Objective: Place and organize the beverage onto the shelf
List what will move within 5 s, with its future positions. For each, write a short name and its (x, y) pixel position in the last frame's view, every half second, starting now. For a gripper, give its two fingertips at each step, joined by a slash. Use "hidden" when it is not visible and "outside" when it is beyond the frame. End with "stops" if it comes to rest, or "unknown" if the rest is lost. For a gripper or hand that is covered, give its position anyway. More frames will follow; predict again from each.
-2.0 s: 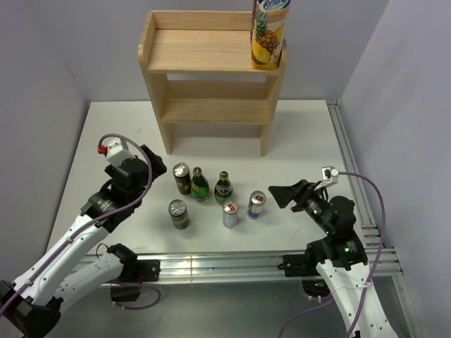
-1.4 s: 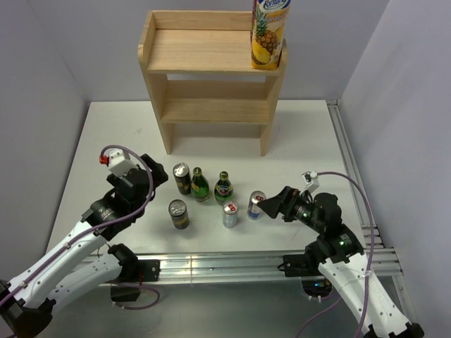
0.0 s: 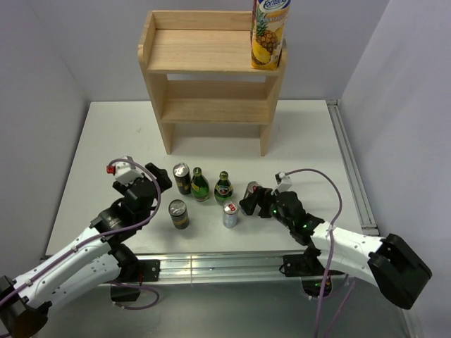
blue and silver Red Bull can: (251, 198) (251, 182) (253, 154) (242, 119) (244, 109) (249, 102) (254, 96) stops
robot's right gripper: (241, 201)/(257, 202) (242, 188)/(253, 189) (245, 162)/(258, 163) (232, 126)/(247, 126) (243, 106)/(258, 107) (246, 99)/(262, 101) (243, 103)/(267, 107) (244, 114)/(269, 118) (230, 187)/(251, 182) (228, 219)/(247, 213) (222, 220)/(242, 214)

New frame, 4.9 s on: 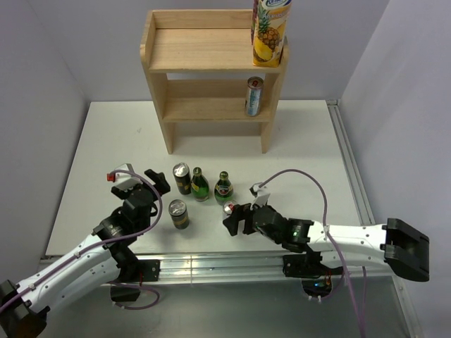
blue and silver Red Bull can: (230, 214) (230, 213) (233, 207) (238, 198) (240, 208) (239, 219) (231, 222) (229, 222) (246, 220) (235, 162) (223, 110)
robot's right gripper: (224, 221)/(243, 215) (219, 217)/(239, 212) (226, 213)/(238, 212) (230, 210)/(243, 209) (239, 201)/(250, 201) (230, 200)/(249, 200) (218, 215)/(241, 213) (220, 218)/(233, 218) (239, 217)/(253, 218) (230, 171)/(245, 170) (212, 110)/(229, 107)

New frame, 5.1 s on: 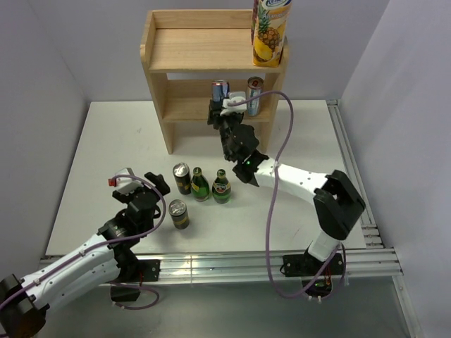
blue and silver Red Bull can: (221, 100) (225, 96) (221, 89) (223, 91) (227, 93) (227, 93) (227, 94) (226, 94) (223, 94) (218, 96) (216, 94)
robot's right gripper: (212, 99)/(229, 97) (217, 93)/(232, 92) (213, 81)/(228, 81) (216, 88)/(231, 88) (218, 91)/(233, 91) (218, 92)/(232, 91) (217, 92)/(232, 92) (218, 94)/(232, 95) (214, 95)/(228, 97) (209, 97)/(224, 98) (208, 92)/(223, 93)

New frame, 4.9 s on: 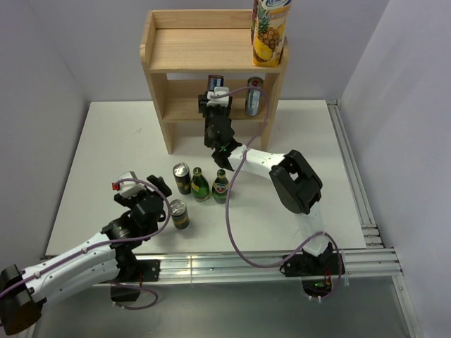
blue and silver Red Bull can: (214, 94) (227, 92) (231, 88) (234, 91) (234, 93) (231, 94) stops
robot's right gripper: (208, 93)/(223, 94) (220, 89)/(235, 90) (220, 77)/(234, 79) (227, 86)/(241, 87) (225, 89)/(240, 90) (224, 92)/(239, 92) (221, 94)/(236, 94) (216, 107)/(236, 107) (214, 113)/(235, 114) (219, 140)/(240, 139) (223, 142)/(246, 142)

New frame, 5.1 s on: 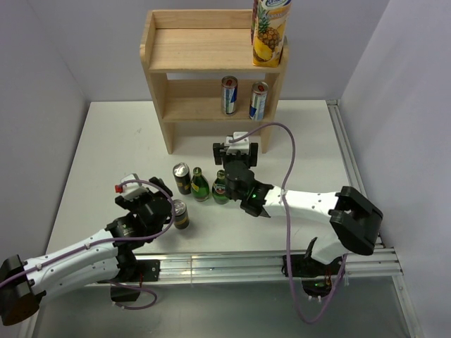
green glass Perrier bottle: (221, 187) (221, 187) (222, 187) (223, 185) (223, 182) (221, 179) (219, 177) (204, 142) (195, 115) (190, 101) (185, 98)
robot's left gripper: (137, 191)/(159, 179) (137, 192)/(160, 180) (138, 189)/(161, 177) (139, 189)/(161, 177) (139, 189)/(162, 178) (140, 189)/(163, 178) (141, 189)/(164, 179) (144, 187)/(168, 178) stops
robot's right gripper: (224, 143)/(247, 143) (219, 177)/(242, 174) (213, 200)/(233, 196) (213, 190)/(232, 188) (212, 183)/(232, 181) (210, 176)/(228, 174) (214, 175)/(232, 172) (198, 145)/(219, 142) (189, 105)/(210, 103) (184, 102)/(204, 100) (175, 100)/(194, 99)

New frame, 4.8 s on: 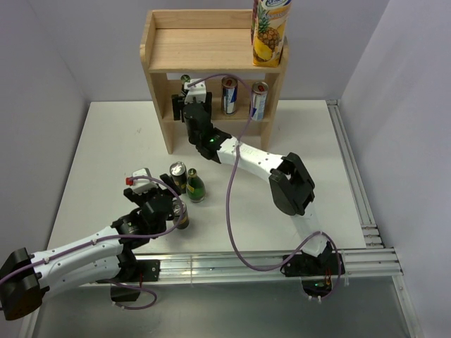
green glass Perrier bottle: (188, 99) (181, 96) (176, 95) stops
robot's left gripper: (146, 185)/(170, 176) (147, 185)/(170, 176) (147, 185)/(170, 176) (146, 185)/(170, 177) (146, 186)/(169, 176) (146, 186)/(169, 177) (147, 183)/(171, 176) (161, 178)/(186, 178) (164, 188)/(188, 186) (169, 213)/(195, 211) (159, 217)/(185, 212)
robot's right gripper: (179, 101)/(199, 99) (168, 99)/(188, 97) (164, 98)/(184, 96) (162, 101)/(186, 99) (161, 114)/(185, 109) (160, 116)/(185, 110) (179, 130)/(206, 124) (209, 153)/(235, 149) (228, 166)/(252, 164) (240, 175)/(263, 174) (244, 178)/(266, 177)

